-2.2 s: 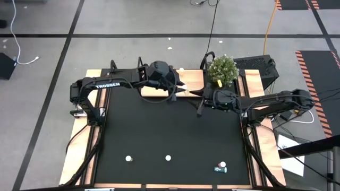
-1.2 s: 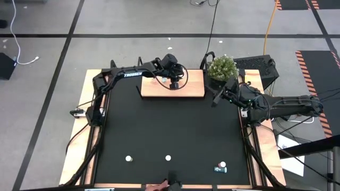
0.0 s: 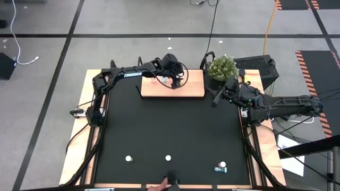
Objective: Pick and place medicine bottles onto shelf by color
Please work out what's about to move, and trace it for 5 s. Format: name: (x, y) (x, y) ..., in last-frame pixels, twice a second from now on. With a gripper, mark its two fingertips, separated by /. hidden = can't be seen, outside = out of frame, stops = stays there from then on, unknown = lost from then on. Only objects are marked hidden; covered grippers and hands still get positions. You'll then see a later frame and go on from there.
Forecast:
left gripper: (177, 75)/(184, 77) (175, 74)/(182, 79) (158, 93)/(160, 101) (142, 103)/(143, 112) (135, 121)/(139, 130) (151, 142)/(149, 154) (155, 141)/(151, 153) (158, 138)/(154, 150) (161, 134)/(157, 147) (163, 130)/(160, 142) (167, 122)/(167, 133)
right gripper: (211, 85)/(206, 92) (200, 98)/(200, 106) (185, 120)/(186, 128) (168, 134)/(169, 142) (165, 145)/(168, 154) (178, 149)/(182, 158) (194, 147)/(197, 157) (214, 146)/(216, 156) (224, 147)/(228, 158) (224, 152)/(231, 163) (221, 155)/(229, 164)

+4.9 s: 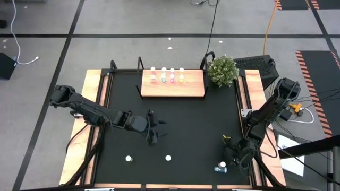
red medicine bottle: (222, 164) (221, 165) (218, 161) (211, 151) (203, 143) (197, 137) (196, 137) (195, 136) (195, 136) (188, 115) (183, 98)
left gripper: (167, 123)/(167, 134) (169, 120)/(169, 131) (174, 119)/(175, 130) (184, 120)/(185, 132) (193, 123)/(190, 134) (200, 129)/(191, 136) (199, 130)/(191, 136) (198, 130)/(191, 135) (198, 131)/(193, 135) (191, 110)/(188, 114) (183, 91)/(181, 96)
right gripper: (221, 154)/(229, 164) (220, 158)/(226, 165) (217, 157)/(221, 162) (210, 148)/(213, 153) (203, 140)/(205, 145) (197, 134)/(198, 140) (195, 134)/(197, 139) (195, 134)/(196, 139) (194, 132)/(197, 142) (196, 122)/(197, 132) (199, 113)/(198, 121)

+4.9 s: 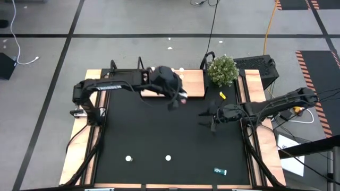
red medicine bottle: (183, 98) hidden (155, 82) (164, 76) (176, 74) (187, 78) (189, 83) (188, 87) (187, 91) (186, 93) (186, 93)
left gripper: (186, 93)/(185, 98) (168, 85)/(166, 89) (158, 80)/(156, 85) (165, 71)/(165, 76) (176, 67)/(177, 72) (185, 71)/(186, 76) (186, 75)/(186, 82) (184, 79)/(183, 88) (182, 83)/(180, 94) (182, 85)/(181, 96) (184, 86)/(183, 95)
right gripper: (198, 115)/(198, 124) (201, 104)/(199, 112) (202, 94)/(200, 102) (200, 95)/(198, 103) (198, 85)/(197, 93) (195, 77)/(194, 86) (193, 79)/(193, 88) (192, 84)/(192, 91) (191, 89)/(191, 95) (190, 91)/(190, 96) (190, 92)/(190, 97)

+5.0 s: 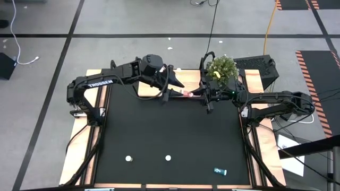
red medicine bottle: (186, 93) (186, 92) (185, 91) (181, 89) hidden hidden hidden hidden hidden (150, 86) hidden
left gripper: (184, 86)/(183, 95) (185, 88)/(183, 95) (184, 88)/(183, 93) (177, 85)/(177, 91) (166, 83)/(168, 87) (156, 81)/(160, 83) (149, 80)/(155, 81) (149, 80)/(155, 81) (149, 80)/(155, 81) (149, 76)/(157, 77) (158, 81)/(167, 82)
right gripper: (190, 92)/(190, 97) (190, 90)/(190, 96) (189, 89)/(189, 95) (187, 87)/(187, 95) (187, 88)/(187, 96) (188, 89)/(188, 97) (188, 89)/(188, 98) (188, 90)/(188, 98) (189, 90)/(189, 99) (187, 93)/(188, 102) (187, 107)/(188, 114)

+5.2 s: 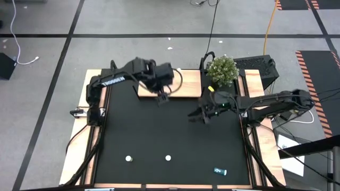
teal medicine bottle: (220, 171) (220, 171) (220, 171) (220, 171) hidden hidden hidden (221, 154) (220, 154) (216, 152) (205, 144)
left gripper: (164, 86)/(172, 88) (164, 103)/(167, 109) (153, 117)/(153, 125) (146, 131)/(146, 138) (148, 134)/(148, 141) (149, 134)/(149, 141) (150, 135)/(150, 142) (150, 134)/(150, 142) (150, 132)/(150, 140) (154, 124)/(154, 132) (162, 115)/(163, 122)
right gripper: (188, 115)/(189, 120) (189, 125)/(189, 130) (180, 135)/(180, 140) (179, 152)/(180, 157) (195, 171)/(197, 176) (206, 174)/(211, 179) (211, 162)/(216, 168) (216, 152)/(219, 158) (215, 152)/(219, 158) (214, 150)/(215, 156) (208, 142)/(207, 148)

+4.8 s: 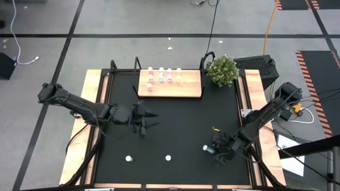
teal medicine bottle: (209, 150) (200, 136) (190, 123) (184, 114) (184, 113) (184, 112) (175, 97) hidden hidden hidden hidden
left gripper: (159, 116)/(159, 123) (168, 113)/(167, 121) (177, 110)/(175, 120) (182, 109)/(180, 118) (183, 108)/(180, 116) (183, 108)/(181, 114) (176, 94)/(174, 99) (164, 86)/(168, 88) (159, 83)/(165, 84) stops
right gripper: (212, 147)/(211, 154) (202, 134)/(200, 140) (192, 121)/(190, 127) (185, 112)/(184, 118) (185, 111)/(184, 117) (186, 110)/(184, 117) (192, 115)/(190, 122) (194, 114)/(191, 120) (194, 112)/(191, 119) (194, 115)/(191, 121) (194, 117)/(191, 123)

